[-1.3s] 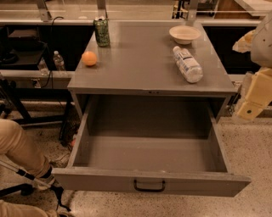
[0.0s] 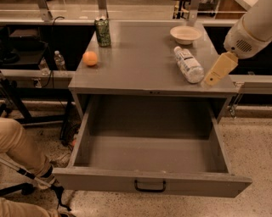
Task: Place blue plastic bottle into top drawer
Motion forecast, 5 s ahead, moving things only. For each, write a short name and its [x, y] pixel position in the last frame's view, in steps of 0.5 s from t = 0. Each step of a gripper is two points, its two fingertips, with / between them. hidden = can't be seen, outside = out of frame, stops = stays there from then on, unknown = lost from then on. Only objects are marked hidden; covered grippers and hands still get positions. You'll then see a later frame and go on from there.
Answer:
clear plastic bottle with blue-white label: [188, 64] [188, 64] [188, 64] [187, 64] [184, 64] [179, 62] [176, 65] [174, 69] [170, 72] [166, 93] [164, 103]
robot gripper: [205, 86]/[226, 44] [194, 82]/[213, 46] [183, 78]/[199, 49] [176, 74]/[189, 52] [177, 72]/[186, 56] [177, 72]/[185, 55] [177, 76]/[184, 58] [177, 80]/[184, 61] [174, 84]/[181, 64] [173, 105]/[178, 83] [172, 114]/[176, 92]

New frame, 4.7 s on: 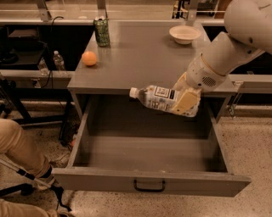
clear plastic bottle with blue-white label: [165, 100] [164, 105] [163, 112] [162, 117] [161, 121] [159, 125] [156, 128] [154, 130] [155, 131] [152, 133] [150, 135]
robot gripper: [173, 112]/[176, 89] [172, 116]/[175, 94] [170, 122]/[173, 100] [168, 127]/[172, 106] [166, 131]/[171, 112] [162, 135]/[168, 116] [158, 138]/[165, 120] [157, 139]/[164, 122] [156, 141]/[164, 122] [162, 147]/[174, 118] [176, 147]/[197, 109]

